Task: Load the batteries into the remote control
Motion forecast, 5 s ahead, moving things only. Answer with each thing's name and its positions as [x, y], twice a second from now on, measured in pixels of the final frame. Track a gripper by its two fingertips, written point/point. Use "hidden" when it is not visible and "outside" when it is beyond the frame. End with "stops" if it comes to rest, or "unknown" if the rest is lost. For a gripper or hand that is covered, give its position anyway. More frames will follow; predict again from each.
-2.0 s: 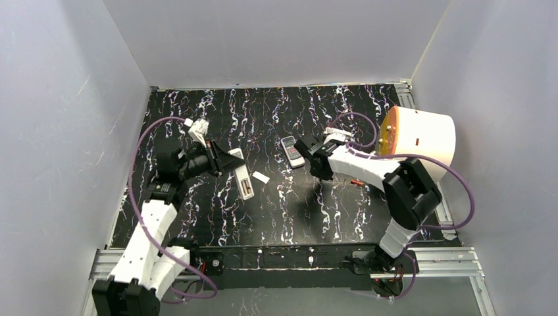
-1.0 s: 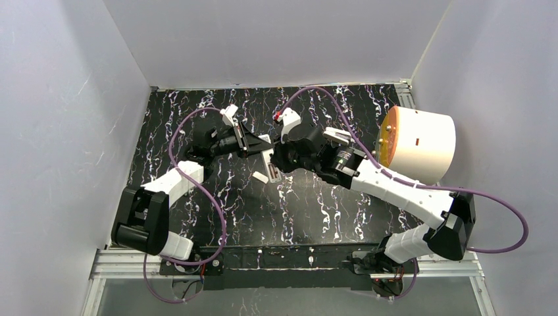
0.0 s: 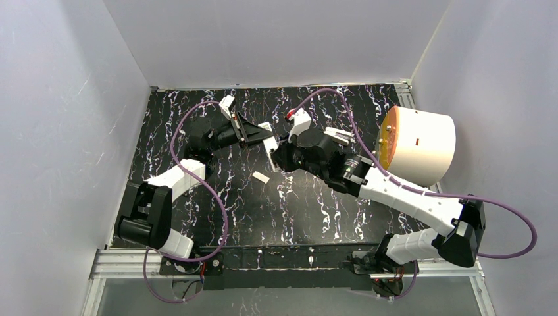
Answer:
white remote control: [271, 147] [271, 147] [271, 146] [271, 144] [267, 138] stops
robot's left gripper: [273, 134]/[273, 133] [273, 135]/[273, 133] [273, 134]/[273, 132] [271, 131]/[271, 129] [265, 125]/[265, 123] stops
robot's right gripper: [273, 154]/[274, 154] [272, 155]/[275, 154] [267, 155]/[279, 151] [275, 136]/[295, 138] [276, 136]/[291, 144] [267, 133]/[277, 144] [262, 138]/[268, 148] [260, 140]/[264, 147] [260, 137]/[264, 147] [266, 141]/[269, 147] [266, 141]/[270, 147]

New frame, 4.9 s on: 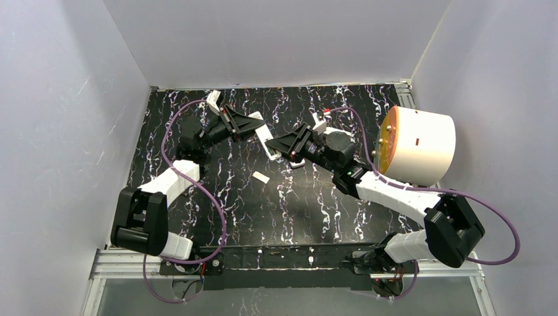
white remote control: [265, 136] [259, 146] [250, 162] stops
red battery: hidden [357, 183] [357, 183] [357, 183] [357, 183] [357, 183] [357, 185] [356, 188] [354, 193] [352, 198] [351, 199]
robot's left gripper: [264, 123]/[264, 121] [259, 132]/[259, 131] [251, 148]/[252, 148] [251, 152]/[252, 152] stops
robot's right gripper: [267, 142]/[268, 145] [288, 128]/[296, 135] [325, 141]/[342, 140] [343, 171]/[358, 162] [355, 173]/[361, 173] [357, 176]/[361, 177] [355, 179]/[359, 179] [353, 184]/[356, 184] [349, 189]/[352, 189] [351, 189]/[360, 191] [349, 192]/[360, 197]

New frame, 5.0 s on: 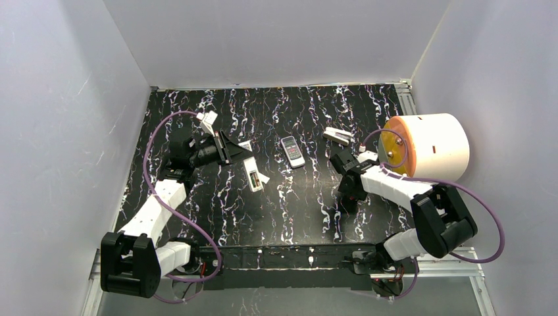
white remote control: [251, 166] [251, 168] [251, 169] [251, 169] [251, 170] [251, 170] [251, 170] [253, 172] [260, 174] stops
red battery: [350, 199] [348, 197] [332, 196] [319, 199] [319, 199] [319, 199] hidden hidden [293, 175] [278, 178] [269, 181]
robot's left gripper: [251, 153]/[252, 153] [251, 154]/[252, 154] [251, 155]/[252, 155] [251, 156]/[252, 156] [251, 157]/[252, 156] [251, 157]/[252, 156] [251, 158]/[252, 157] [251, 158]/[252, 157] [260, 164]/[262, 163] stops
robot's right gripper: [348, 192]/[359, 196] [349, 192]/[352, 193] [328, 192]/[329, 192] [316, 194]/[320, 193] [315, 194]/[319, 193] [315, 195]/[319, 195] [316, 199]/[320, 198] [317, 196]/[318, 196] [302, 187]/[303, 186] [278, 186]/[279, 186] [270, 185]/[271, 184]

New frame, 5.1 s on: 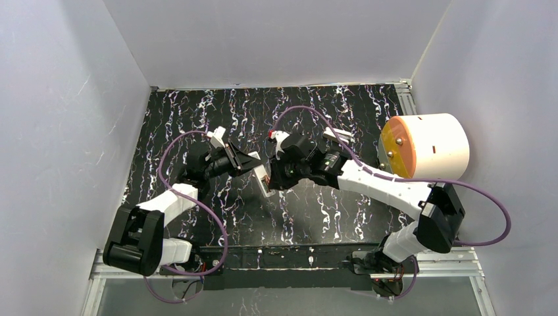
white remote control: [261, 175] [261, 173] [261, 173] [261, 173] [262, 172] [262, 170] [262, 168] [262, 169] [262, 166] [261, 155] [261, 146]
red battery: [268, 182] [268, 182] [268, 182] [267, 182] [269, 183] [272, 182] [272, 182] [272, 182] [271, 182] hidden [269, 150]
robot's left gripper: [260, 163]/[261, 161] [260, 162]/[261, 160] [260, 161]/[261, 160] [260, 161]/[261, 160] [260, 161]/[261, 160] [261, 157]/[262, 155] [261, 156]/[262, 155] [261, 157]/[262, 156] [261, 157]/[262, 156] [260, 144]/[260, 142] [258, 134]/[258, 131]
robot's right gripper: [270, 186]/[270, 186] [272, 190]/[273, 190] [272, 190]/[273, 189] [271, 190]/[274, 188] [266, 182]/[275, 178] [269, 174]/[278, 173] [270, 175]/[273, 174] [270, 176]/[272, 176] [269, 176]/[274, 175] [263, 161]/[276, 165] [267, 155]/[272, 160]

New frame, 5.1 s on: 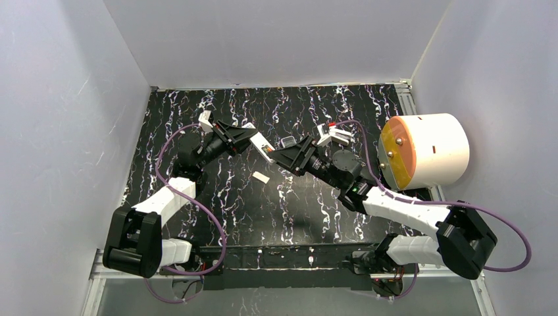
white remote control: [261, 144] [260, 143] [259, 143] [258, 145] [257, 146] [256, 147] [257, 148] [258, 149] [254, 153] [239, 162] [225, 170]
red battery: [269, 150] [267, 148] [266, 149] [266, 151] [265, 152] [264, 153] [264, 155] [266, 159] [262, 166] [248, 172] [234, 179]
robot's left gripper: [258, 132]/[257, 130] [257, 131]/[256, 129] [256, 132]/[255, 129] [256, 133]/[255, 130] [254, 137]/[253, 134] [254, 137]/[253, 134] [252, 137]/[252, 135] [255, 135]/[255, 133] [257, 137]/[257, 136] [250, 136]/[251, 135] [220, 158]/[222, 156]
robot's right gripper: [269, 152]/[273, 157] [270, 150]/[272, 154] [270, 150]/[271, 153] [267, 148]/[270, 154] [265, 150]/[266, 153] [265, 152]/[266, 154] [264, 154]/[265, 155] [264, 154]/[267, 157] [266, 162]/[268, 162] stops

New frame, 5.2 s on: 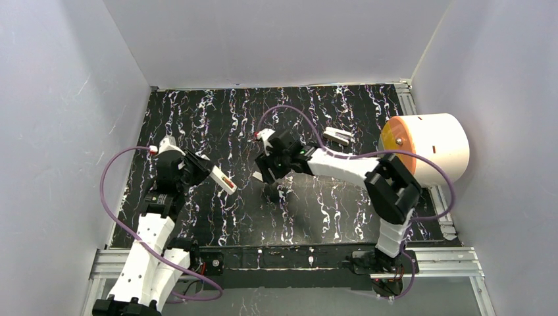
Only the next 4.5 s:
red battery: [228, 182] [226, 184] [226, 185] [226, 185] [226, 185] [226, 186] [230, 189] [235, 188] [231, 191] [233, 193]
robot's left gripper: [209, 164]/[212, 162] [207, 167]/[210, 164] [207, 167]/[210, 164] [207, 167]/[210, 165] [207, 167]/[210, 165] [207, 168]/[209, 165] [212, 169]/[215, 166] [221, 167]/[223, 165] [216, 172]/[218, 170] [216, 172]/[218, 170]
robot's right gripper: [263, 180]/[275, 171] [260, 184]/[270, 173] [263, 185]/[270, 177] [265, 184]/[269, 179] [265, 185]/[270, 179] [266, 184]/[269, 180] [267, 184]/[270, 180] [271, 184]/[274, 181] [257, 177]/[266, 170] [255, 170]/[266, 164]

